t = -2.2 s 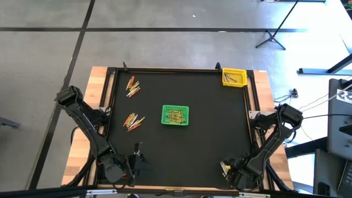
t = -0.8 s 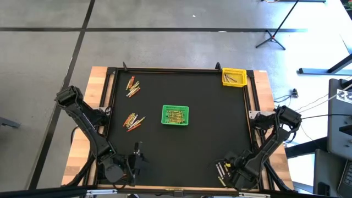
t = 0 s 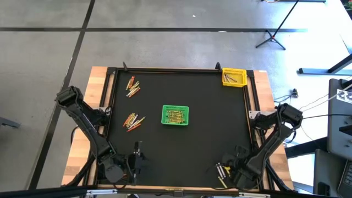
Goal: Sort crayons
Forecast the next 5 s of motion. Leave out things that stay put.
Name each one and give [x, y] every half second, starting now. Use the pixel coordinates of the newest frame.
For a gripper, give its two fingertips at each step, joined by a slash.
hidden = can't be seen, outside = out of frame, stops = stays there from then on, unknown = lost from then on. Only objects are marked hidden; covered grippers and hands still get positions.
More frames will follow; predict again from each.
yellow crayon: hidden hidden hidden hidden hidden [200, 140] [185, 124] [176, 115] stops
left gripper: [150, 161]/[150, 165] [156, 161]/[156, 166] [156, 161]/[156, 167] [156, 161]/[156, 167] [157, 160]/[157, 166] [164, 149]/[164, 154] [166, 144]/[166, 148] stops
right gripper: [229, 172]/[233, 168] [217, 158]/[220, 152] [228, 170]/[232, 166] [230, 171]/[233, 169] [227, 168]/[229, 165] [205, 147]/[207, 144] [186, 125]/[186, 122] [177, 117]/[177, 113] [188, 130]/[190, 125] [208, 152]/[211, 147] [228, 173]/[233, 169]

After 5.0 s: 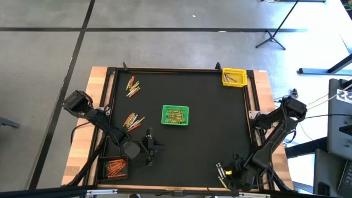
yellow crayon: hidden hidden hidden hidden [223, 166] [204, 139] [188, 119] [177, 113] stops
right gripper: [228, 173]/[233, 169] [227, 175]/[232, 171] [228, 174]/[230, 172] [225, 171]/[227, 168] [223, 167]/[224, 164] [204, 141]/[205, 138] [188, 120]/[189, 117] [177, 115]/[178, 112] [179, 116]/[180, 111] [194, 127]/[196, 122] [212, 156]/[215, 151]

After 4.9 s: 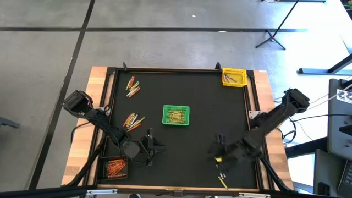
white crayon: [222, 170] [222, 170] [222, 170] hidden hidden hidden hidden hidden [199, 137] [191, 125] [189, 111]
left gripper: [166, 145]/[166, 149] [166, 145]/[166, 149] [166, 144]/[166, 148] [166, 144]/[166, 148] [166, 144]/[166, 148] [166, 144]/[166, 148] [166, 144]/[166, 149] [166, 144]/[166, 149] [166, 145]/[166, 149] [164, 137]/[164, 141] [162, 128]/[162, 133]
right gripper: [210, 153]/[213, 148] [219, 166]/[222, 161] [223, 173]/[227, 169] [221, 172]/[225, 168] [221, 171]/[224, 168] [221, 170]/[223, 168] [214, 160]/[216, 157] [206, 149]/[208, 147] [199, 139]/[200, 136] [191, 127]/[191, 124] [188, 113]/[189, 110]

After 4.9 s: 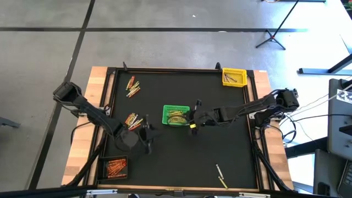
white crayon: [184, 115] hidden hidden hidden hidden hidden [229, 79] stops
left gripper: [162, 130]/[162, 135] [161, 122]/[162, 126] stops
right gripper: [184, 117]/[184, 114] [205, 95]/[205, 91] [222, 79]/[222, 76] [228, 79]/[229, 76] [227, 80]/[231, 76] [219, 89]/[221, 85] [212, 104]/[212, 99] [214, 128]/[216, 123] [216, 152]/[219, 147] [217, 166]/[221, 162] [217, 167]/[221, 164]

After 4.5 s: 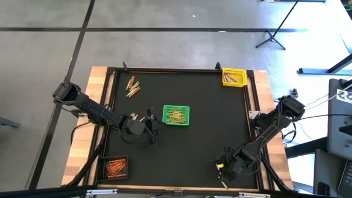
white crayon: [220, 172] hidden hidden hidden [216, 151] hidden hidden hidden [230, 77] [230, 77] hidden
left gripper: [163, 123]/[163, 127] [163, 123]/[163, 127] [163, 123]/[163, 127] [163, 123]/[163, 127] [163, 123]/[164, 127] [163, 123]/[164, 127] [163, 123]/[164, 127] [162, 127]/[163, 131] [161, 131]/[161, 136] stops
right gripper: [217, 166]/[221, 162] [217, 167]/[221, 164] [218, 169]/[221, 166] [218, 170]/[221, 168] [215, 152]/[217, 149] [217, 124]/[218, 121] [218, 96]/[219, 93] [225, 83]/[226, 81] [228, 79]/[230, 76] stops

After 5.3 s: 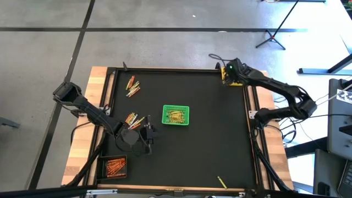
yellow crayon: [222, 182] [222, 182] [222, 182] [222, 182] [222, 182] hidden hidden hidden hidden [190, 125] [179, 116]
right gripper: [225, 79]/[229, 74] [219, 105]/[220, 99] [217, 133]/[219, 127] [219, 154]/[222, 149] [219, 173]/[224, 169] [220, 183]/[224, 180] [220, 180]/[222, 178] [215, 168]/[217, 165] [206, 146]/[208, 143] [190, 126]/[191, 123] [179, 118]/[180, 114]

